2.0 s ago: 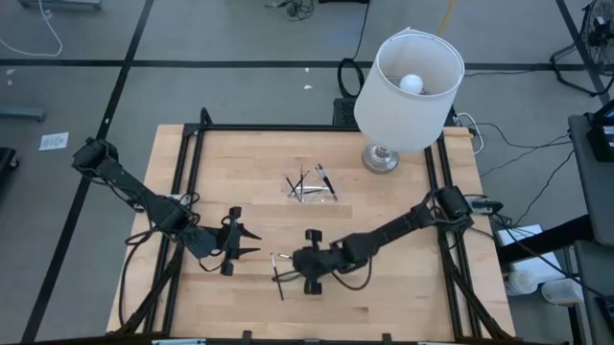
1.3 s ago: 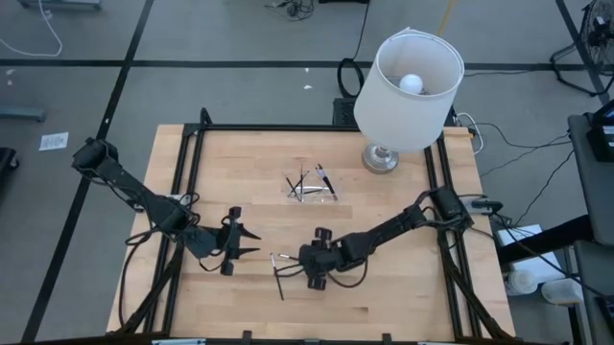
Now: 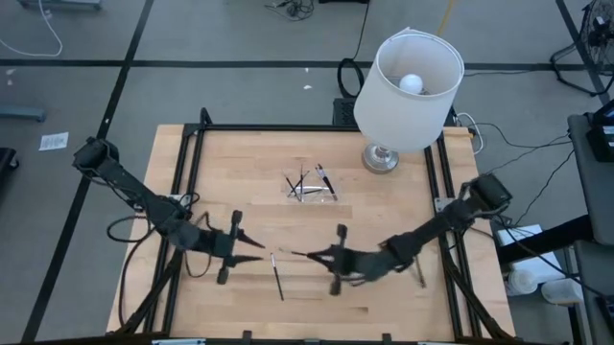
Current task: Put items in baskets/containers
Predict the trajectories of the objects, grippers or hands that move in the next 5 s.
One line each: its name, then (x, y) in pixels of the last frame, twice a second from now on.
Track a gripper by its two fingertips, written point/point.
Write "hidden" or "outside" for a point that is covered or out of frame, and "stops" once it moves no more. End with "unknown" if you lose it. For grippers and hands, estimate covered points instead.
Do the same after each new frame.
thin dark makeup brush: (303, 254) (318, 253) (310, 255) (304, 257) (303, 255) (292, 247) (280, 233) (290, 217) (300, 200) (306, 191) (308, 192)
robot's left gripper: (266, 247)/(263, 258) (272, 241)/(270, 254) (290, 239)/(285, 263) (296, 243)/(291, 261) (295, 249)/(293, 257) (292, 256)/(292, 257) (285, 228)/(285, 229) (296, 192)/(297, 193) (307, 181)/(307, 182) (306, 183)/(307, 185) (302, 180)/(305, 189)
robot's right gripper: (307, 253)/(307, 253) (319, 253)/(319, 253) (304, 256)/(304, 256) (301, 254)/(301, 254) (301, 255)/(301, 255) (301, 256)/(301, 255) (304, 258)/(306, 249) (315, 271)/(315, 269) stops

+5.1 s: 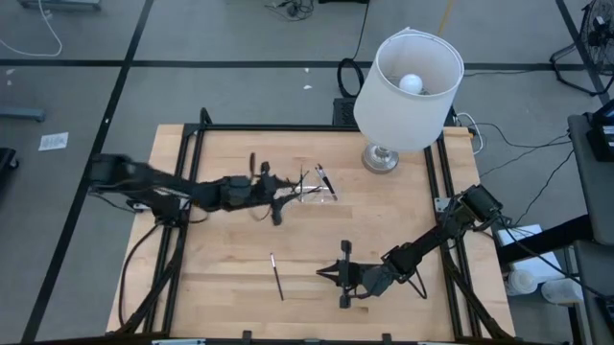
thin silver-tipped makeup brush: (277, 277) (277, 277) (277, 277) (277, 277) (278, 277) (282, 274) (291, 276) (303, 274) (307, 272) stops
robot's left gripper: (298, 185)/(300, 194) (264, 238)/(264, 238) (263, 232)/(262, 233) (265, 220)/(265, 222) (265, 219)/(265, 221) (264, 222)/(264, 224) (264, 224)/(264, 225) (263, 228)/(263, 230) stops
robot's right gripper: (316, 273)/(316, 273) (297, 281)/(297, 281) (273, 289)/(273, 289) (269, 284)/(269, 284) (270, 282)/(270, 282) (280, 282)/(280, 282) (300, 288)/(300, 288) (315, 284)/(315, 284) (309, 280)/(309, 280) (300, 275)/(301, 271) (310, 273)/(312, 263)

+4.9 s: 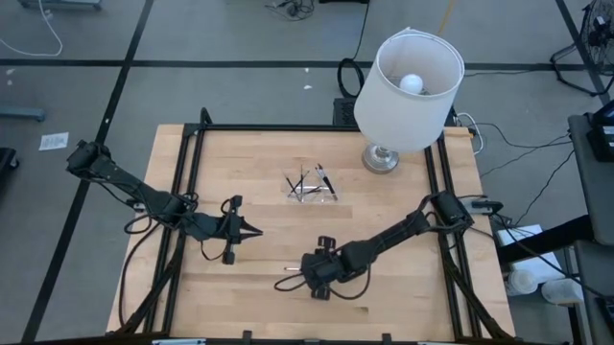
thin silver-tipped makeup brush: (308, 269) (309, 264) (305, 264) (304, 265) (314, 262) (308, 260) (300, 257) (296, 254) (292, 251) (273, 227) (286, 199)
robot's left gripper: (262, 232)/(262, 234) (263, 229)/(262, 231) (263, 231)/(263, 233) (255, 257)/(255, 259) (274, 250)/(273, 256) (286, 244)/(280, 267) (288, 246)/(283, 263) (288, 248)/(287, 252) (288, 250)/(288, 252) (272, 227)/(272, 228) (286, 196)/(286, 197)
robot's right gripper: (308, 276)/(310, 265) (315, 270)/(316, 264) (307, 265)/(308, 265) (305, 267)/(305, 267) (309, 268)/(309, 268) (304, 257)/(304, 257) (298, 249)/(298, 249) (297, 246)/(297, 246) (298, 249)/(298, 248) (309, 263)/(310, 252) (321, 269)/(321, 269)

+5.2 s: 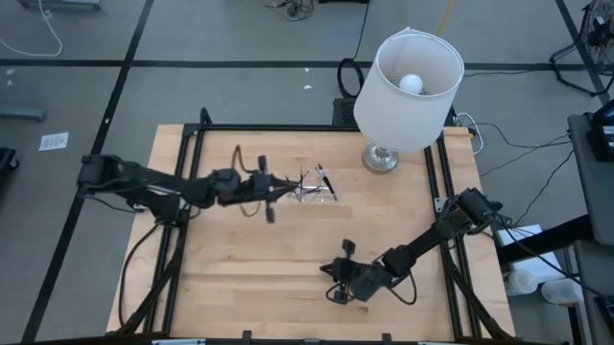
robot's left gripper: (297, 185)/(297, 186) (306, 175)/(306, 176) (306, 178)/(307, 181) (285, 179)/(287, 190) (233, 170)/(233, 170) (234, 170)/(234, 170) (220, 166)/(220, 166) (241, 188)/(241, 189) (246, 200)/(246, 200) stops
robot's right gripper: (320, 270)/(320, 270) (320, 274)/(320, 274) (317, 275)/(317, 275) (318, 279)/(318, 279) (345, 233)/(345, 233) (378, 198)/(378, 198) (390, 196)/(390, 196) (386, 197)/(386, 197) stops

